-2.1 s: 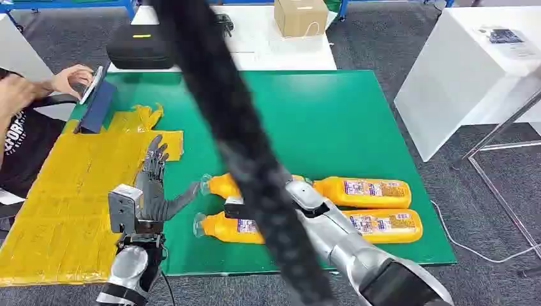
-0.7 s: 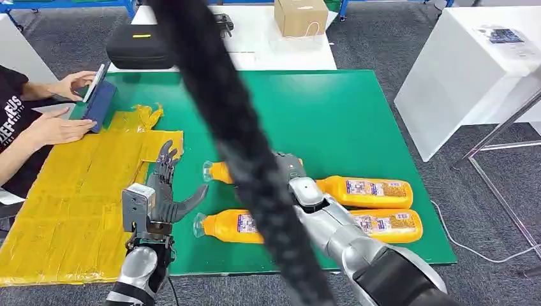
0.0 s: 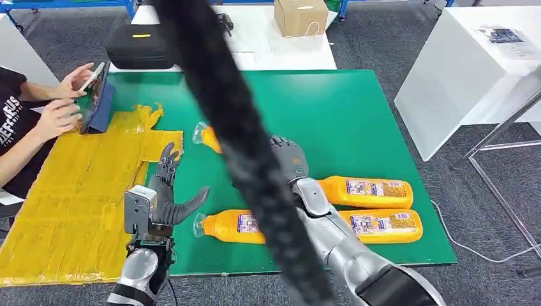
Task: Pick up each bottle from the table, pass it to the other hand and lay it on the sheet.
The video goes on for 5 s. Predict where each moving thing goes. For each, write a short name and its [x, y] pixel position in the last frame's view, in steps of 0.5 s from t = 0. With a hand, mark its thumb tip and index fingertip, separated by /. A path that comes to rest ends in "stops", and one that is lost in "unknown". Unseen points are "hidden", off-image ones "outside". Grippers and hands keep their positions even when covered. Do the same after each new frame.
orange detergent bottle: [241, 155] [252, 139] [225, 161] [205, 184] [201, 192] [201, 192] [201, 191] [163, 198] [126, 205] [106, 209] [113, 208]
white smartphone: [92, 78] [75, 64] [77, 67] [82, 78] [85, 91] [86, 94] stops
left robot hand: [208, 188]/[172, 143] [208, 194]/[173, 149] [206, 194]/[176, 149] [209, 197]/[182, 148] [211, 198]/[188, 146] [210, 195]/[193, 151] [210, 193]/[198, 156] [181, 201]/[176, 165] [152, 210]/[154, 174] [139, 214]/[141, 176] [149, 209]/[142, 167]
right robot hand: [237, 178]/[258, 138] [252, 173]/[264, 132] [235, 194]/[250, 159] [224, 215]/[236, 180] [219, 224]/[225, 186] [218, 225]/[224, 186] [216, 226]/[223, 187] [232, 231]/[239, 191] [248, 236]/[254, 196] [258, 238]/[264, 198] [258, 235]/[265, 195]
person's left hand: [85, 94]/[93, 64] [74, 82]/[87, 61] [75, 85]/[88, 63] [79, 97]/[89, 70] [77, 107]/[87, 79] [76, 108]/[87, 81] [74, 110]/[87, 83] [75, 110]/[87, 84] [76, 109]/[87, 85] [76, 109]/[87, 87] [74, 109]/[86, 91]
person's right hand: [73, 101]/[79, 108] [69, 74]/[90, 73] [71, 89]/[91, 88] [75, 113]/[90, 119] [76, 117]/[103, 121] [75, 117]/[102, 123] [74, 117]/[101, 124] [74, 117]/[100, 125] [74, 117]/[99, 126] [73, 114]/[96, 125] [68, 107]/[90, 121]

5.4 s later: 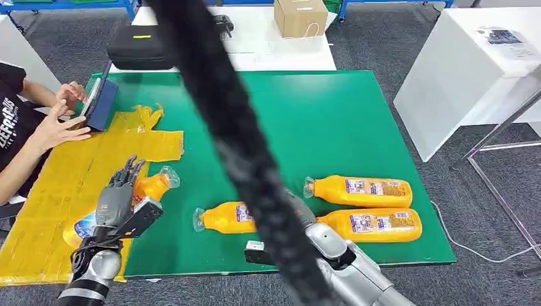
orange detergent bottle: [118, 207] [126, 203] [129, 203] [127, 205] [127, 205] [127, 205] [129, 78] [133, 74] [137, 71] [140, 68] [140, 68]
orange detergent bottle: [252, 217] [254, 212] [252, 206] [249, 185] [275, 152] [216, 176] [190, 199] [185, 191] [179, 183] [173, 175] [161, 175]
left robot hand: [156, 205]/[144, 161] [167, 199]/[138, 151] [168, 199]/[132, 147] [185, 215]/[153, 159] [207, 222]/[183, 163] [219, 221]/[192, 166] [215, 224]/[201, 159] [210, 214]/[188, 159] [206, 205]/[174, 158] [201, 195]/[161, 158] [173, 196]/[169, 153]
right robot hand: [258, 232]/[266, 193] [260, 229]/[268, 191] [260, 224]/[267, 187] [259, 211]/[272, 173] [275, 199]/[286, 150] [232, 216]/[249, 182] [207, 234]/[211, 188] [210, 237]/[218, 185] [212, 239]/[225, 183] [215, 242]/[232, 181] [243, 217]/[270, 156]
person's right hand: [64, 101]/[85, 118] [66, 103]/[87, 119] [66, 105]/[84, 117] [49, 101]/[68, 111] outside [91, 175]/[114, 189] [112, 83]/[150, 87] [100, 89]/[129, 91] [88, 95]/[108, 94] [76, 101]/[87, 98] [74, 101]/[88, 100]

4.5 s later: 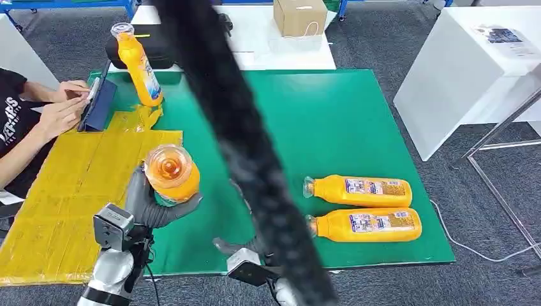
orange detergent bottle: [173, 175] [161, 175] [121, 194] [116, 193] [122, 185] [122, 184] [121, 185] [126, 183] [128, 182] [112, 154] [107, 98]
left robot hand: [201, 195]/[161, 158] [173, 196]/[169, 153] [139, 207]/[144, 173] [136, 206]/[135, 165] [137, 204]/[125, 158] [119, 198]/[82, 140] [125, 194]/[78, 135] [159, 192]/[113, 142] [179, 192]/[136, 148] [181, 196]/[141, 152] [184, 202]/[144, 156]
right robot hand: [215, 242]/[232, 181] [243, 217]/[270, 156] [266, 207]/[301, 137] [275, 204]/[305, 135] [278, 203]/[300, 133] [277, 202]/[294, 132] [291, 193]/[307, 130] [314, 180]/[328, 126] [335, 177]/[340, 131] [346, 191]/[341, 148] [350, 198]/[348, 155]
person's right hand: [76, 101]/[87, 98] [74, 101]/[88, 100] [74, 97]/[88, 101] [74, 98]/[87, 104] [75, 100]/[88, 103] [76, 100]/[89, 102] [81, 116]/[92, 124] [88, 144]/[97, 160] [91, 162]/[99, 186] [73, 146]/[97, 168] [81, 112]/[121, 121]

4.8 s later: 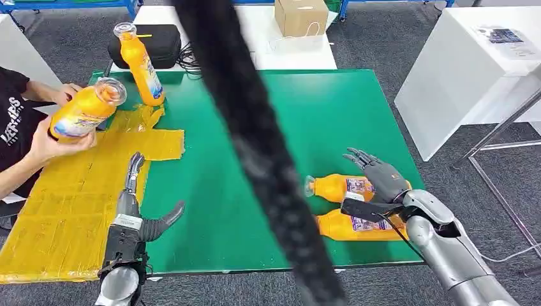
orange detergent bottle: [86, 112] [138, 78] [149, 77] [161, 76] [171, 74] stops
orange detergent bottle: [360, 189] [362, 188] [364, 184] [366, 180] [343, 173] [297, 161] [261, 160] [225, 169] [218, 172] [218, 175] [217, 178]
left robot hand: [183, 202]/[143, 156] [185, 203]/[146, 156] [188, 202]/[149, 155] [190, 200]/[152, 154] [192, 201]/[154, 156] [193, 204]/[154, 159] [207, 206]/[174, 157] [230, 210]/[197, 164] [234, 215]/[203, 165] [233, 211]/[202, 166] [231, 206]/[199, 167]
right robot hand: [348, 199]/[343, 155] [353, 196]/[356, 156] [363, 194]/[367, 158] [372, 193]/[379, 161] [353, 190]/[366, 153] [315, 183]/[326, 140] [273, 195]/[284, 155] [236, 212]/[247, 171] [218, 211]/[238, 175] [214, 213]/[237, 178] [213, 217]/[237, 181]
person's right hand: [49, 118]/[94, 134] [129, 102]/[162, 101] [141, 101]/[173, 98] [152, 101]/[183, 96] [135, 96]/[164, 95] [91, 88]/[113, 90] [76, 85]/[96, 88] [72, 104]/[80, 111] [68, 105]/[76, 115] [71, 104]/[79, 107] [74, 103]/[83, 100]

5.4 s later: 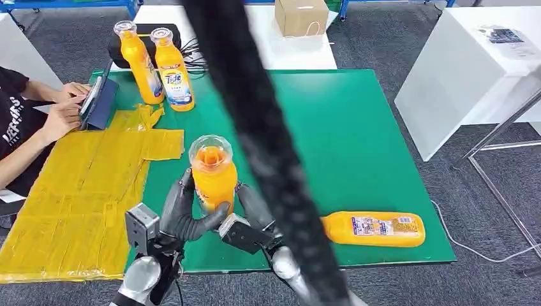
orange detergent bottle: [214, 178] [122, 165] [90, 193] [88, 205] [91, 205] [94, 212] [100, 224] [105, 235] [107, 238] [101, 228] [103, 205]
orange detergent bottle: [369, 228] [369, 228] [369, 228] [369, 228] [369, 228] [369, 228] [369, 228] [369, 228] [367, 227] [359, 222] [356, 220]
left robot hand: [228, 204]/[196, 167] [142, 178]/[128, 139] [115, 202]/[108, 165] [116, 212]/[108, 173] [129, 211]/[117, 171] [137, 207]/[117, 168] [140, 201]/[111, 161] [142, 196]/[105, 155] [147, 190]/[96, 147] [160, 191]/[107, 148] [164, 190]/[112, 149]
right robot hand: [211, 223]/[237, 183] [243, 205]/[275, 152] [264, 199]/[285, 134] [293, 211]/[297, 156] [329, 227]/[323, 175] [353, 236]/[348, 187] [370, 243]/[369, 198] [387, 250]/[391, 209] [393, 250]/[396, 216] [376, 243]/[382, 202] [358, 239]/[365, 190]
person's right hand: [74, 104]/[84, 100] [70, 107]/[79, 108] [69, 107]/[77, 110] [71, 107]/[78, 113] [71, 107]/[79, 113] [70, 107]/[79, 112] [70, 107]/[79, 110] [70, 107]/[79, 109] [70, 121]/[79, 131] [90, 182]/[104, 201] [88, 180]/[102, 203]

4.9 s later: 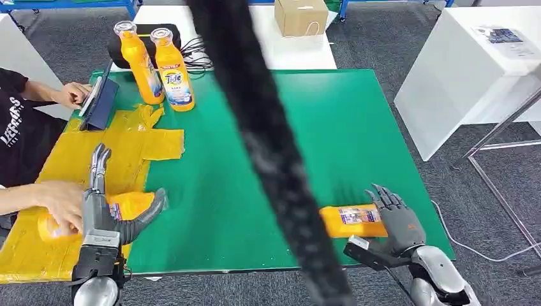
orange detergent bottle: [100, 214] [115, 169] [131, 123] [142, 102] [167, 91] [171, 88] stops
orange detergent bottle: [357, 221] [353, 218] [348, 216] [348, 206] [313, 168] [329, 137] [254, 165] [226, 181] [218, 190] [209, 199] [162, 184]
left robot hand: [163, 189]/[110, 150] [169, 191]/[118, 147] [175, 194]/[127, 145] [177, 196]/[130, 146] [198, 210]/[161, 153] [221, 219]/[193, 159] [240, 220]/[209, 163] [240, 216]/[207, 166] [236, 211]/[202, 168] [232, 205]/[196, 170] [189, 187]/[159, 151]
right robot hand: [359, 239]/[366, 190] [354, 237]/[358, 188] [348, 234]/[351, 186] [341, 223]/[351, 186] [318, 196]/[334, 156] [323, 185]/[340, 150] [246, 203]/[268, 171] [226, 213]/[247, 174] [224, 219]/[244, 171] [223, 226]/[241, 169] [273, 200]/[311, 139]
person's right hand: [85, 188]/[97, 211] [101, 150]/[120, 171] [118, 113]/[143, 130] [127, 105]/[151, 121] [152, 97]/[180, 108] [91, 91]/[106, 97] [66, 98]/[84, 101] [62, 100]/[84, 102] [59, 99]/[85, 101] stops

